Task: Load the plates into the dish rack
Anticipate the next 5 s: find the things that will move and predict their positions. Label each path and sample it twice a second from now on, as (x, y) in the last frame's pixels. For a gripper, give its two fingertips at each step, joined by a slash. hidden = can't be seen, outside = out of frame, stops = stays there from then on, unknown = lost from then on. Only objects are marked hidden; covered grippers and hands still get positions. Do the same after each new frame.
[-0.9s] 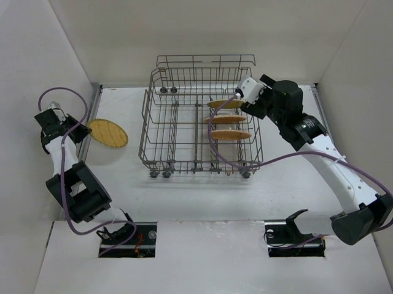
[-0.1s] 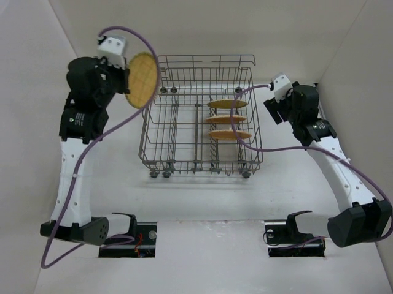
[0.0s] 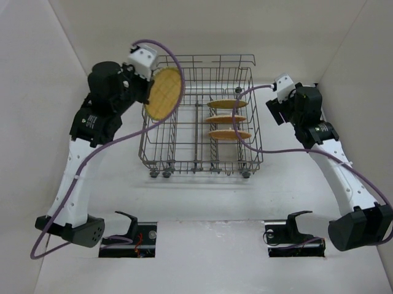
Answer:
yellow woven-pattern plate: (163, 93) (199, 108) (224, 122) (232, 131) (240, 136) (236, 143) (232, 145) stops
robot's left gripper: (151, 78)/(153, 79) (196, 106)/(198, 108) (218, 125)/(218, 127) (232, 128)/(232, 130) (241, 133)/(242, 135) (238, 136)/(239, 138) (233, 142)/(233, 144) (230, 139)/(230, 141) (228, 137)/(228, 139) (229, 136)/(229, 138) (232, 137)/(232, 139)
robot's right gripper: (278, 109)/(295, 99) (286, 111)/(305, 102) (290, 114)/(309, 107) (293, 117)/(314, 111) (302, 118)/(327, 116) (304, 120)/(329, 119) (304, 123)/(328, 123) (301, 124)/(325, 124) stops

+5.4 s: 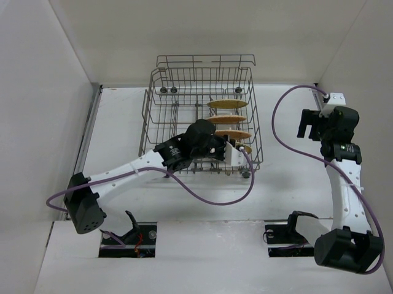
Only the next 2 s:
yellow woven-pattern plate: (230, 148) (229, 152) (230, 156) stops
robot's left gripper: (232, 141)/(232, 143) (229, 140)/(229, 155) (228, 107)/(235, 135) (173, 70)/(195, 89) (132, 99)/(156, 106)
robot's right gripper: (300, 126)/(324, 127) (300, 128)/(324, 128) (291, 129)/(315, 127) (290, 126)/(312, 126) (300, 128)/(323, 131)

